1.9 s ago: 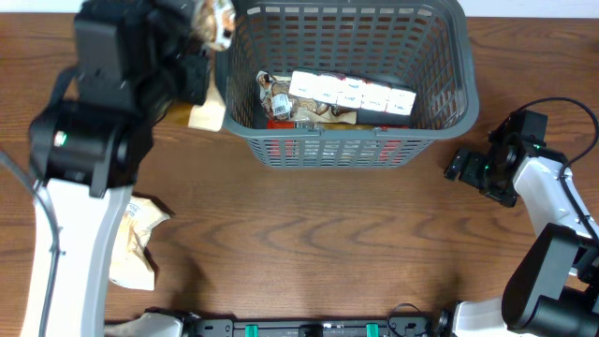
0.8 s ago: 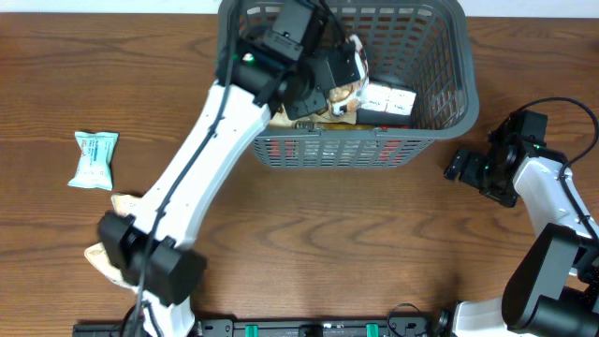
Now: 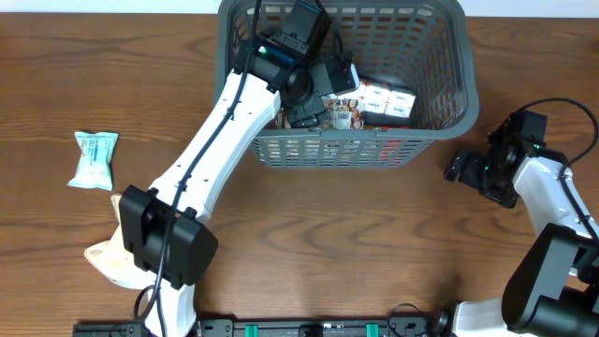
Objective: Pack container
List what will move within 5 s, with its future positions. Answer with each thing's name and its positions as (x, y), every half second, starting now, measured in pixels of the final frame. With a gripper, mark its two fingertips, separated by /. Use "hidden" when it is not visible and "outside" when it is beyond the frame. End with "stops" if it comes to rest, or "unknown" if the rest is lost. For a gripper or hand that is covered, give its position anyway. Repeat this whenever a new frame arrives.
crumpled beige bag: (129, 243) (129, 243) (129, 243) (129, 243) (129, 243) (129, 243) (130, 243) (133, 240) (138, 235) (145, 216) (153, 193)
robot's left gripper: (311, 74)/(322, 112) (249, 23)/(275, 72) (85, 62)/(150, 82) (106, 170)/(161, 175) (127, 204)/(174, 218) (111, 212)/(157, 224) (105, 213)/(149, 223) (115, 214)/(156, 224) (128, 211)/(151, 214) (141, 205)/(153, 205) (142, 172)/(154, 172)

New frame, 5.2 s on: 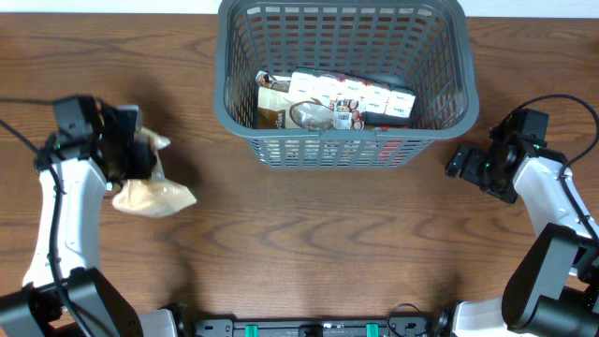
crumpled beige bag: (151, 176) (199, 132) (247, 88) (287, 68) (308, 91) (316, 103) stops
robot's left gripper: (138, 149)/(151, 150) (121, 39)/(139, 43) outside (298, 23)/(308, 42) (315, 65)/(319, 86) (298, 26)/(309, 64) (75, 29)/(144, 50) (69, 116)/(127, 116) (52, 172)/(104, 167) (66, 166)/(113, 169) (61, 153)/(108, 158)

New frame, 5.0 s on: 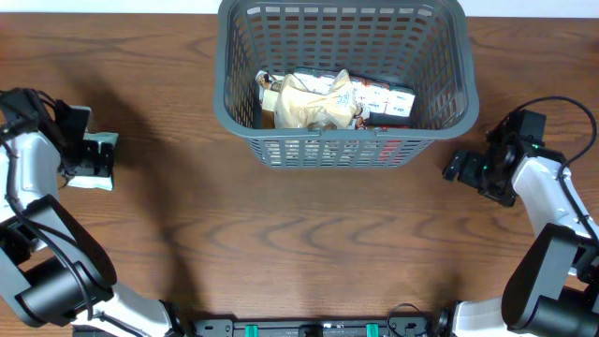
small teal packet: (94, 160) (94, 160) (94, 160) (96, 159) (101, 157) (106, 126) (143, 53) (259, 23) (352, 47) (344, 69) (332, 71)
robot's left gripper: (61, 152)/(108, 156) (77, 154)/(120, 153) (81, 156)/(123, 155) (87, 156)/(121, 156) (98, 156)/(110, 155) (105, 134)/(112, 134) (122, 18)/(132, 20) outside/(283, 9) (337, 44)/(338, 52) (328, 64)/(328, 72) (324, 34)/(333, 83)

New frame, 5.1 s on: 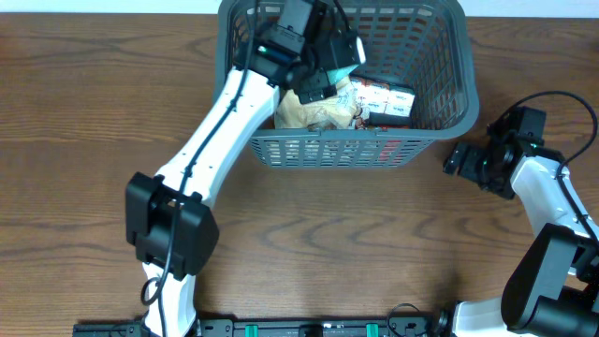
robot's left gripper: (317, 25)/(330, 74) outside outside (78, 30)/(144, 35) (124, 136)/(181, 139) (139, 153)/(196, 164) (137, 160)/(194, 168) (130, 166)/(186, 170) stops
robot's right gripper: (449, 163)/(488, 181) (492, 82)/(541, 94) (519, 59)/(577, 69) (487, 125)/(542, 139) (457, 199)/(508, 218) (462, 210)/(511, 233) (466, 210)/(513, 237) (466, 212)/(513, 239) (466, 212)/(513, 239) (459, 203)/(517, 212) (425, 195)/(480, 189)

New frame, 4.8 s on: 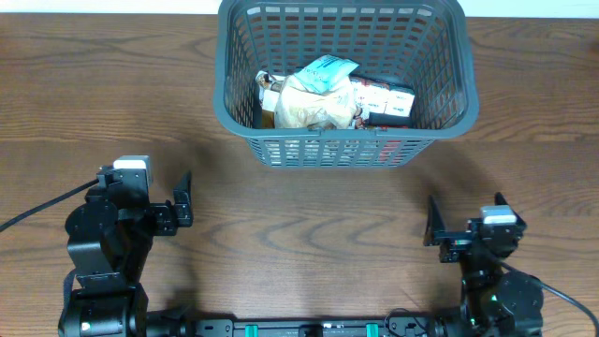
robot's left gripper: (130, 166)/(186, 170) (130, 166)/(186, 170) (130, 166)/(186, 170) (130, 166)/(186, 170) (130, 166)/(186, 170) (130, 166)/(186, 170) (141, 177)/(196, 183) (150, 174)/(204, 181) (148, 178)/(202, 182) (151, 185)/(203, 188) (152, 185)/(203, 188)
robot's right gripper: (433, 197)/(489, 194) (416, 192)/(469, 185) (423, 189)/(475, 186) stops

